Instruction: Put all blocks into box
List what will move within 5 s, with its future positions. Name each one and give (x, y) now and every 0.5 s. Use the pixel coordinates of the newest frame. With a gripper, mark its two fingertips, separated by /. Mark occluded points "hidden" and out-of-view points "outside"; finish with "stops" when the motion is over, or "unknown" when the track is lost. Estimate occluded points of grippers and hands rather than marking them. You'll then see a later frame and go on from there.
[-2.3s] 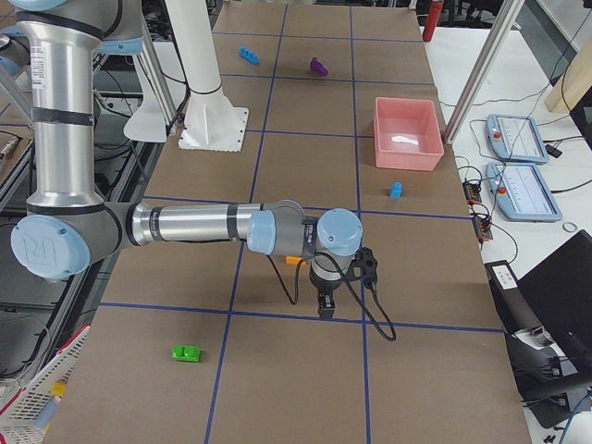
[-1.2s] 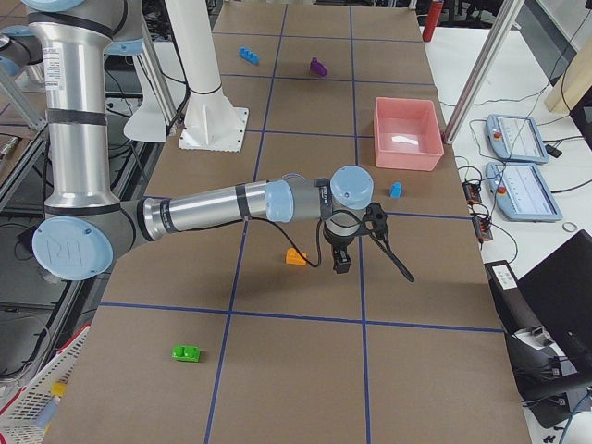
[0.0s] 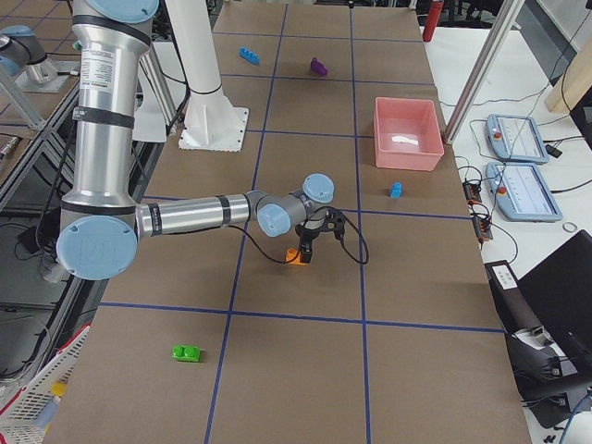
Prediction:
orange block: (296, 257) (296, 257) (305, 249) (329, 226) (354, 202) (376, 161) (382, 135) (392, 126) (403, 118) (413, 110) (411, 118)
purple block: (318, 68) (318, 68) (318, 68) (318, 68) (318, 68) (318, 68) (318, 68) (319, 64) (319, 59) (320, 55) (344, 56)
robot's left gripper: (355, 3)/(350, 10) (355, 3)/(351, 10) (355, 4)/(351, 11) (350, 19)/(346, 26) (336, 37)/(329, 45) (325, 53)/(316, 61) (322, 59)/(313, 67) (319, 64)/(309, 72) (314, 70)/(310, 73) (315, 59)/(311, 61) (335, 43)/(332, 46)
robot's right gripper: (302, 238)/(303, 261) (293, 244)/(294, 266) (292, 256)/(292, 265) (307, 245)/(307, 254) (341, 211)/(340, 221) (370, 158)/(369, 167) (376, 131)/(374, 139) (384, 115)/(382, 121) (400, 106)/(399, 112) (408, 109)/(408, 115) (406, 114)/(409, 125)

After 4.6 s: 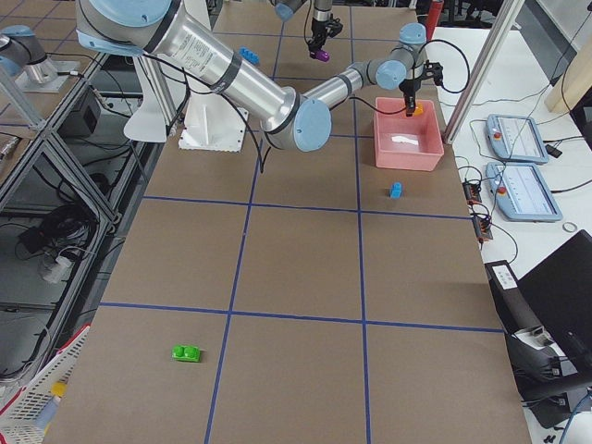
orange block: (414, 109) (410, 119) (406, 129) (402, 138) hidden hidden hidden hidden hidden hidden (407, 145)
purple block: (320, 55) (347, 56) (373, 58) (400, 59) (405, 79) (409, 100) (408, 103) (400, 110) (388, 118) stops
small blue block: (395, 191) (395, 191) (395, 191) (395, 191) (395, 191) (395, 191) (395, 191) (396, 191) (401, 181) (414, 146) (422, 123)
robot's left gripper: (317, 57)/(313, 59) (339, 42)/(336, 45) (368, 46)/(368, 47) (401, 67)/(402, 68) (405, 92)/(407, 94) (404, 108)/(405, 111) (404, 111)/(405, 115) (402, 111)/(404, 117) (403, 105)/(406, 114) (398, 85)/(399, 95) (362, 54)/(357, 65)
robot's right gripper: (408, 110)/(409, 116) (406, 114)/(409, 126) (411, 107)/(415, 123) (411, 133)/(421, 149) (402, 166)/(413, 183) (392, 173)/(401, 189) (391, 176)/(399, 191) (393, 188)/(400, 201) (400, 184)/(403, 191) (415, 148)/(417, 155) (424, 121)/(426, 128)

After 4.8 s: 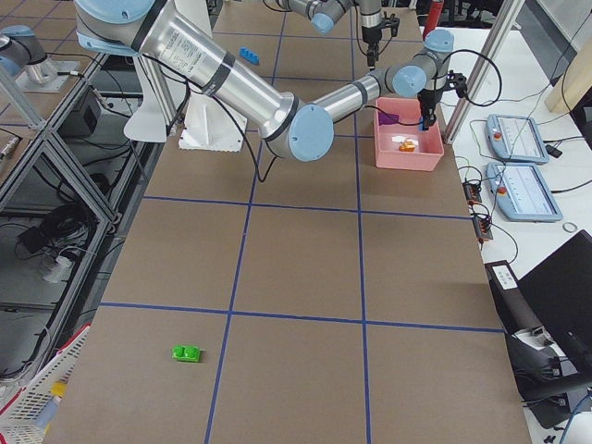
small blue block: (424, 123) (419, 124) (415, 125) (406, 130) (396, 135) (388, 140) hidden hidden hidden hidden hidden
long blue block: (249, 55) (249, 55) (249, 55) (249, 55) (249, 55) (249, 55) (248, 53) (247, 51) (246, 49) (268, 45) (289, 40)
robot's left gripper: (376, 63)/(373, 75) (335, 39)/(328, 49) (307, 34)/(300, 43) (280, 41)/(272, 49) (265, 40)/(256, 49) (256, 47)/(247, 55) (254, 51)/(246, 59) (251, 56)/(247, 60) (250, 49)/(247, 52) (253, 40)/(250, 42) (278, 42)/(276, 43)
robot's right gripper: (423, 124)/(424, 131) (423, 124)/(424, 130) (416, 125)/(418, 131) (412, 124)/(413, 131) (414, 110)/(417, 126) (408, 99)/(412, 114) (384, 119)/(391, 133) (372, 154)/(384, 171) (359, 204)/(375, 226) (316, 256)/(330, 283) (264, 288)/(272, 319)

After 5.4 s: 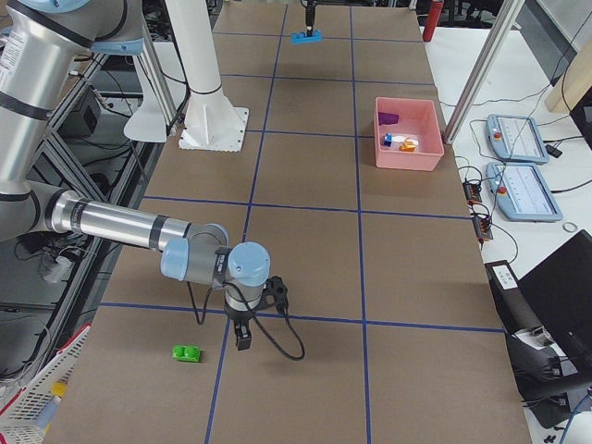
long blue block: (306, 37) (357, 42) (394, 54) (404, 80) (414, 106) (404, 124) (391, 140) (387, 146) (387, 146) hidden hidden
green block: (186, 353) (186, 353) (186, 353) hidden hidden hidden (186, 356) (205, 340) (236, 315) (305, 255) (369, 194)
robot's left gripper: (312, 37)/(311, 38) (359, 37)/(360, 37) (409, 50)/(412, 50) (428, 76)/(431, 76) (418, 105)/(421, 106) (412, 110)/(417, 113) (410, 107)/(417, 112) (411, 105)/(418, 108) (407, 99)/(413, 101) (396, 86)/(402, 88) (396, 49)/(399, 53)
robot's right gripper: (233, 313)/(238, 345) (210, 337)/(214, 371) (196, 339)/(197, 373) (189, 340)/(189, 374) (190, 337)/(189, 371) (191, 334)/(191, 368) (192, 339)/(191, 362) (196, 343)/(196, 354) (231, 313)/(231, 323) (319, 252)/(321, 263) (382, 166)/(384, 174)

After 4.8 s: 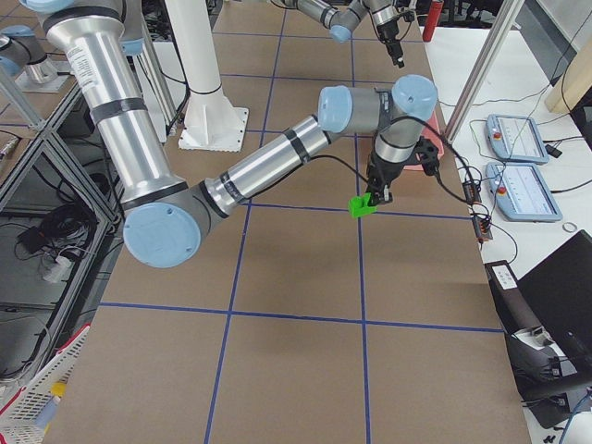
green block: (363, 205) (381, 172) (399, 139) (411, 117) (400, 129) (389, 141) stops
robot's left gripper: (397, 64)/(401, 67) (384, 28)/(386, 33) (360, 13)/(358, 22) (346, 8)/(344, 18) (342, 6)/(341, 16) (338, 3)/(335, 13) outside outside stops
robot's right gripper: (370, 193)/(372, 202) (400, 129)/(401, 137) (417, 109)/(419, 115) (417, 105)/(418, 111) (418, 100)/(424, 116) (420, 134)/(433, 152) (394, 212)/(411, 236) (352, 267)/(363, 296) (320, 290)/(324, 324) (324, 289)/(328, 324) (330, 283)/(334, 318)

